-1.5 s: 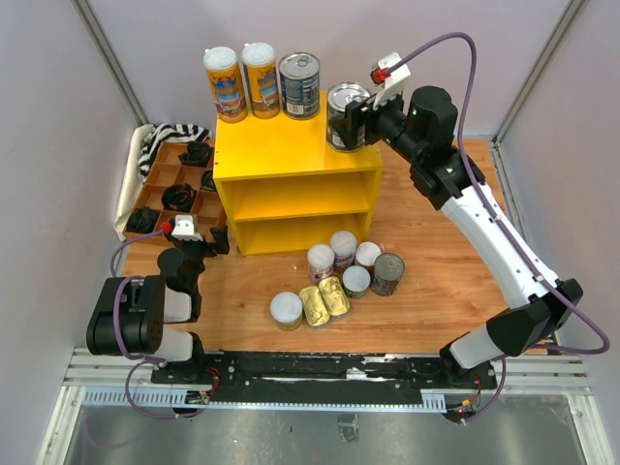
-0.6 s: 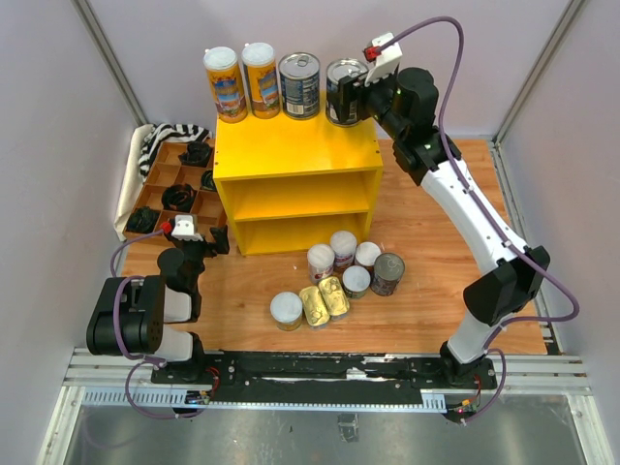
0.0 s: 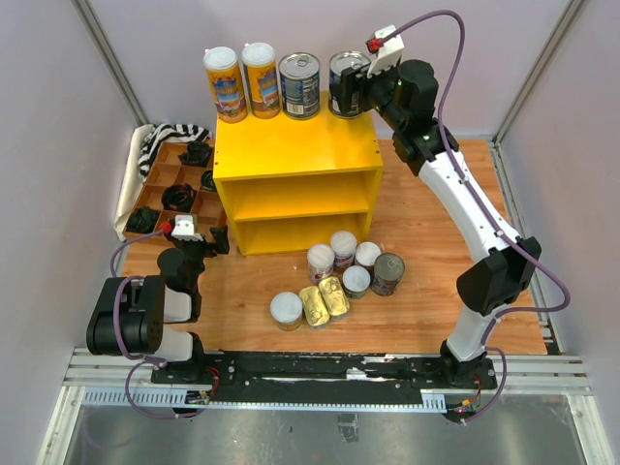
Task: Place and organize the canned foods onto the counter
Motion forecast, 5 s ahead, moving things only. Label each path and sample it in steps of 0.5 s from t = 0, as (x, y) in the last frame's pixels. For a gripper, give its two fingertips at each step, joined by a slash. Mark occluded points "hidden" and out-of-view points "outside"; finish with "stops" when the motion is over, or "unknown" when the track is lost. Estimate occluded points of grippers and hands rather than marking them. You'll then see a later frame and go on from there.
robot's right gripper: (334, 85)/(364, 72) (331, 84)/(360, 70) (329, 85)/(357, 71) (322, 97)/(356, 80) (359, 124)/(398, 109) (309, 239)/(335, 206) (306, 275)/(333, 252) (309, 281)/(340, 267) (305, 280)/(332, 267) (301, 277)/(328, 263) (295, 266)/(321, 252)

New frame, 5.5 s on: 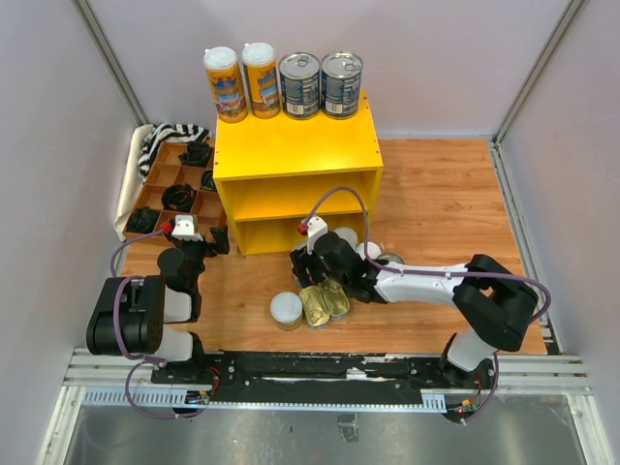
tall white can with plastic lid: (306, 263) (289, 217) (273, 134) (265, 130) (264, 131) (261, 132) (260, 130) (259, 127) (242, 118) (233, 114) (232, 114)
robot's right gripper: (294, 269)/(312, 256) (277, 226)/(294, 204) (256, 141)/(279, 115) (251, 149)/(269, 126) (252, 141)/(271, 119) (245, 139)/(273, 106) (261, 158)/(290, 128) (265, 147)/(278, 133) (250, 141)/(261, 129) (242, 145)/(253, 134) (242, 145)/(252, 134)

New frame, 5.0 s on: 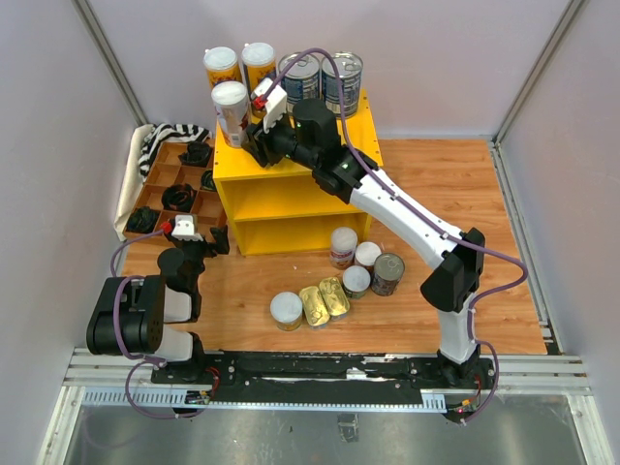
robot's right gripper: (242, 145)/(252, 134) (242, 145)/(252, 134) (262, 149)/(275, 137) (279, 163)/(310, 139) (289, 180)/(324, 154) (343, 204)/(382, 184) (341, 254)/(374, 236) (332, 255)/(363, 241) (324, 255)/(355, 242) (324, 246)/(350, 237) (325, 249)/(346, 241)

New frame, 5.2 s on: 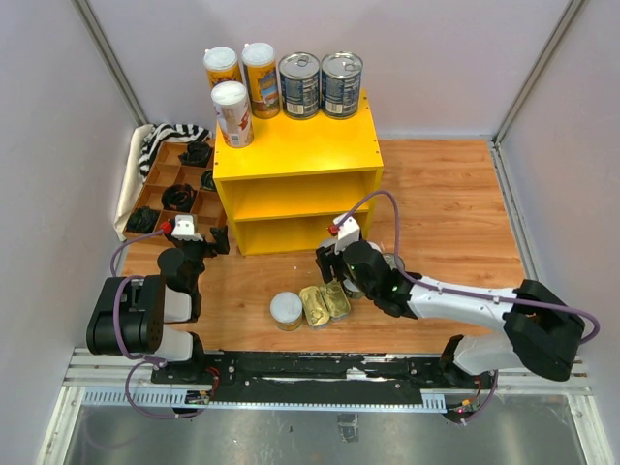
tall white can with plastic lid: (332, 258) (320, 234) (303, 190) (292, 142) (292, 120) (292, 122) (292, 121) (288, 118) (278, 113) (268, 108) (266, 108)
robot's right gripper: (318, 258)/(339, 246) (308, 246)/(329, 227) (287, 199)/(309, 173) (268, 144)/(291, 119) (279, 121)/(300, 102) (276, 113)/(307, 88) (291, 131)/(322, 106) (291, 132)/(308, 118) (279, 123)/(293, 111) (272, 129)/(285, 118) (269, 131)/(284, 119)

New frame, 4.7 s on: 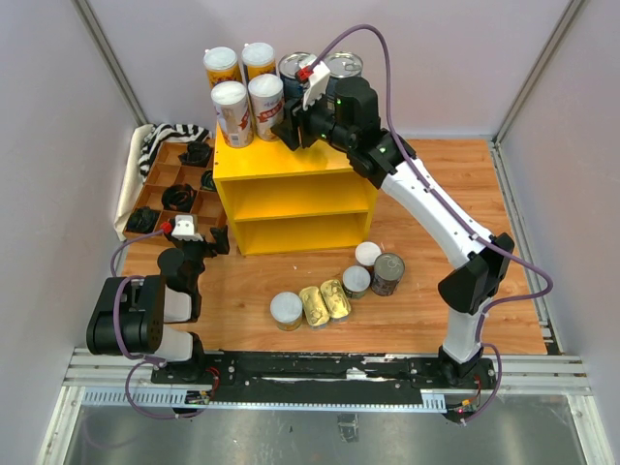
dark-labelled metal can: (387, 274) (387, 274) (387, 274) (387, 274) (387, 274) (387, 274) (388, 274) (396, 274) (377, 238) (337, 178) (327, 141)
robot's right gripper: (271, 129)/(284, 119) (272, 135)/(289, 120) (335, 152)/(369, 130) (379, 231)/(415, 223) (376, 255)/(410, 252) (370, 266)/(403, 263) (374, 269)/(401, 267) (381, 270)/(410, 265) (365, 238)/(396, 222) (321, 185)/(353, 161) (306, 136)/(335, 116)

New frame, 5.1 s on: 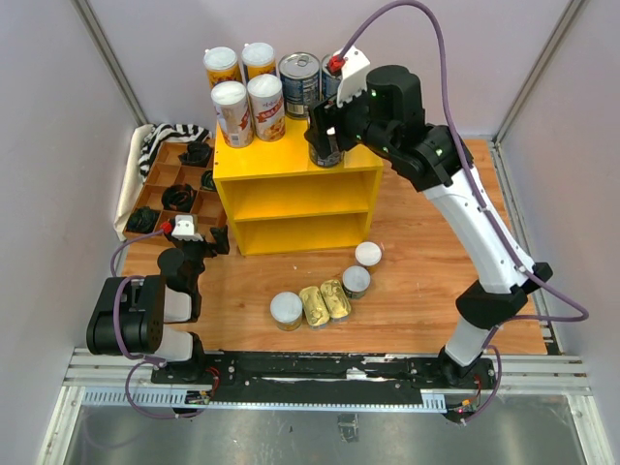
dark-labelled metal can: (326, 135) (325, 136) (327, 134) (315, 122) (312, 120) (306, 116) (301, 113) stops
robot's right gripper: (306, 134)/(335, 116) (304, 127)/(339, 106) (318, 141)/(345, 125) (307, 130)/(330, 116) (313, 148)/(340, 131) (310, 136)/(322, 128) (307, 133)/(320, 124) (339, 178)/(371, 158) (302, 290)/(316, 255) (285, 335)/(286, 300) (277, 336)/(282, 302)

